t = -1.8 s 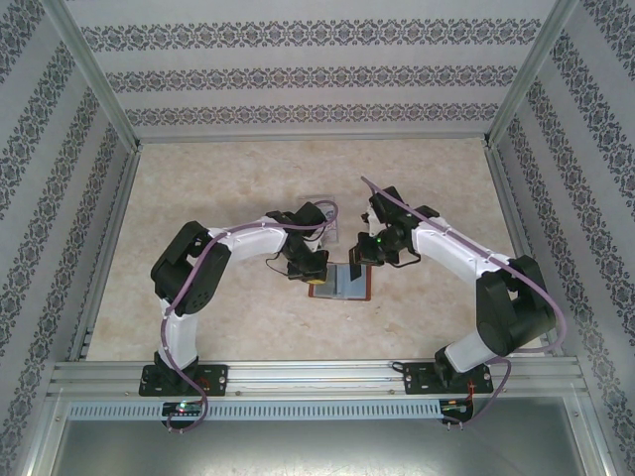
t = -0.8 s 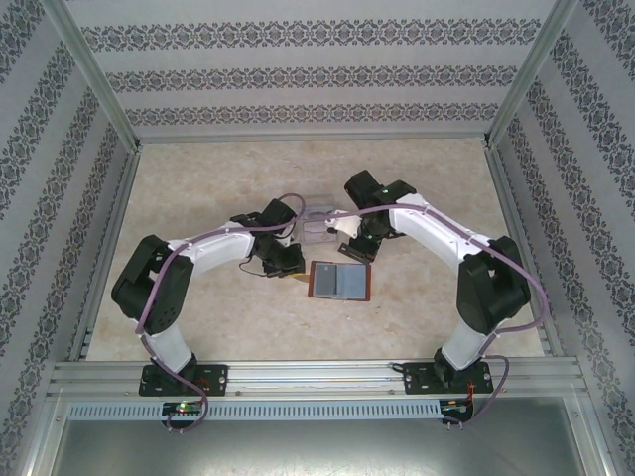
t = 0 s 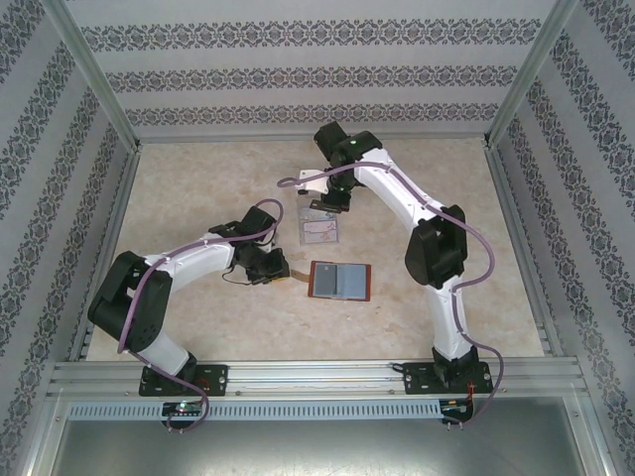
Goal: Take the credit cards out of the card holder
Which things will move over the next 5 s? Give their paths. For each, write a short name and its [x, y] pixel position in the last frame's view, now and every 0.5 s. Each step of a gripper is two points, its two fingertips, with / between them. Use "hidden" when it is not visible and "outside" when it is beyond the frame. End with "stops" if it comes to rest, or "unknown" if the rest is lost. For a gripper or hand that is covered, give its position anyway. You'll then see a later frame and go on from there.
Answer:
robot's right gripper: [330, 205]/[330, 204] [321, 195]/[321, 194] [320, 203]/[320, 202] [320, 204]/[320, 203] [319, 205]/[319, 201] [319, 201]/[319, 195] [319, 198]/[319, 190] [317, 190]/[317, 181] stops

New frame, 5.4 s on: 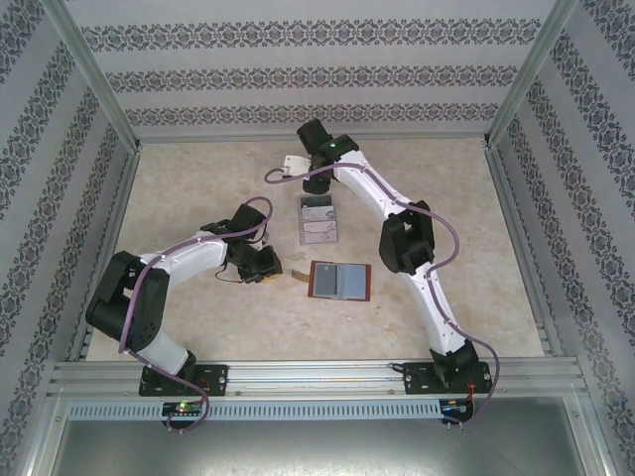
robot's left gripper: [275, 276]/[279, 274] [281, 270]/[285, 268] [301, 266]/[305, 265] [314, 274]/[314, 274] [312, 280]/[312, 280] [313, 280]/[313, 280] [313, 280]/[313, 280] [313, 280]/[313, 280] [316, 279]/[316, 279] stops
robot's right gripper: [312, 187]/[314, 178] [321, 187]/[325, 183] [330, 216]/[330, 216] [333, 243]/[333, 243] [325, 263]/[325, 263] [319, 277]/[320, 277] [319, 278]/[320, 279] [324, 279]/[325, 279] [328, 279]/[329, 279] [329, 279]/[329, 279] [336, 279]/[338, 279]

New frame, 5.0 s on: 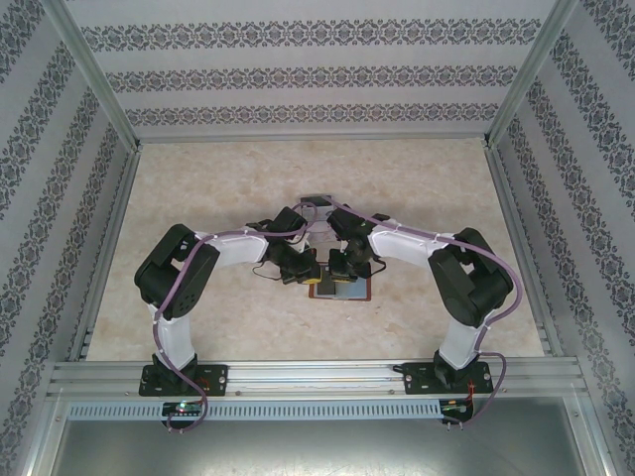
robot's left gripper: [319, 280]/[319, 280] [319, 280]/[319, 280] [319, 280]/[319, 280] [327, 275]/[327, 275] [342, 279]/[342, 279] [346, 282]/[346, 282] [338, 274]/[338, 274] [328, 275]/[328, 275] [322, 278]/[322, 278] stops
robot's right gripper: [337, 279]/[339, 280] [344, 277]/[347, 277] [353, 271]/[355, 272] [360, 274]/[363, 274] [370, 272]/[372, 273] [366, 274]/[368, 275] [349, 278]/[350, 279] [344, 283]/[345, 283] [347, 281]/[348, 281] [347, 273]/[350, 274] [338, 274]/[342, 275]

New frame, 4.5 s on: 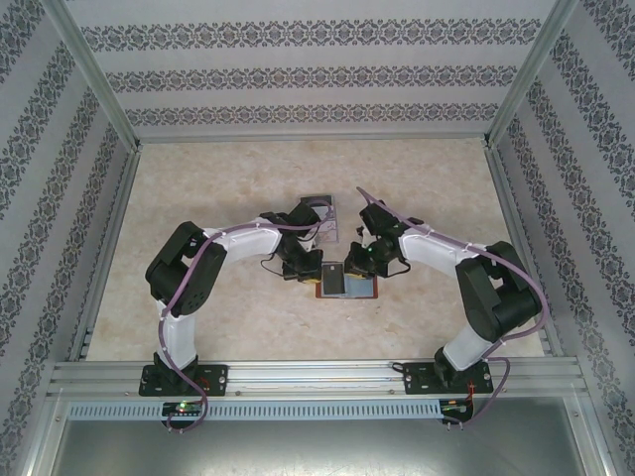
robot's left gripper: [317, 281]/[317, 281] [319, 280]/[319, 280] [324, 278]/[324, 278] [323, 279]/[323, 279] [323, 279]/[323, 279] [322, 279]/[322, 279] [321, 277]/[321, 277] [329, 273]/[329, 273] [326, 280]/[326, 280] stops

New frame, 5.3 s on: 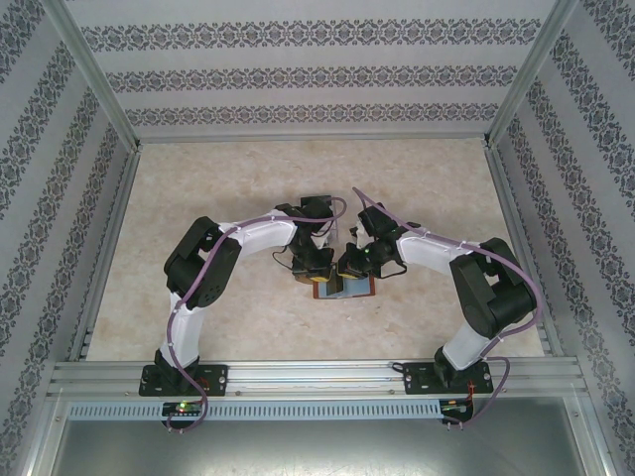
black credit card: [334, 279] [341, 279] [350, 278] [354, 274] [354, 267] [355, 260] [343, 237] [328, 210] [323, 206] [316, 201] [316, 201]
robot's left gripper: [325, 280]/[325, 280] [325, 280]/[325, 280] [322, 281]/[322, 281] [319, 278]/[319, 278] [312, 270]/[312, 270] [304, 272]/[304, 272] [291, 282]/[293, 282] [280, 280]/[287, 279] [263, 283]/[289, 276] [254, 285]/[287, 276] [251, 282]/[284, 273]
robot's right gripper: [339, 273]/[341, 274] [347, 273]/[347, 273] [355, 272]/[356, 272] [355, 269]/[355, 269] [352, 260]/[352, 260] [356, 256]/[356, 256] [342, 234]/[342, 234] [329, 206]/[329, 206] [322, 195]/[322, 195] [317, 195]/[317, 194] [315, 198]/[315, 198]

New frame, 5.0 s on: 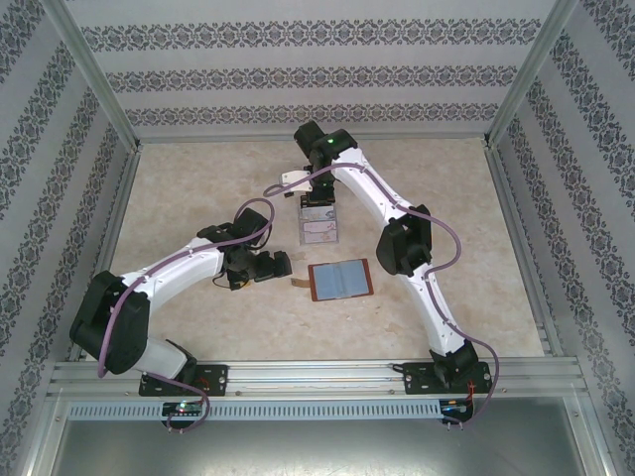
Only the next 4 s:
robot's left gripper: [251, 282]/[284, 273] [251, 282]/[284, 274] [251, 282]/[284, 273] [243, 271]/[276, 262] [208, 247]/[243, 241] [173, 240]/[209, 236] [180, 228]/[214, 225] [182, 223]/[216, 221] [185, 221]/[219, 221]
robot's right gripper: [315, 198]/[315, 198] [318, 197]/[317, 192] [318, 198]/[320, 180] [334, 216]/[345, 185] [369, 220]/[397, 200] [406, 219]/[440, 217] [407, 219]/[441, 218] [408, 214]/[441, 213] [408, 213]/[442, 213]

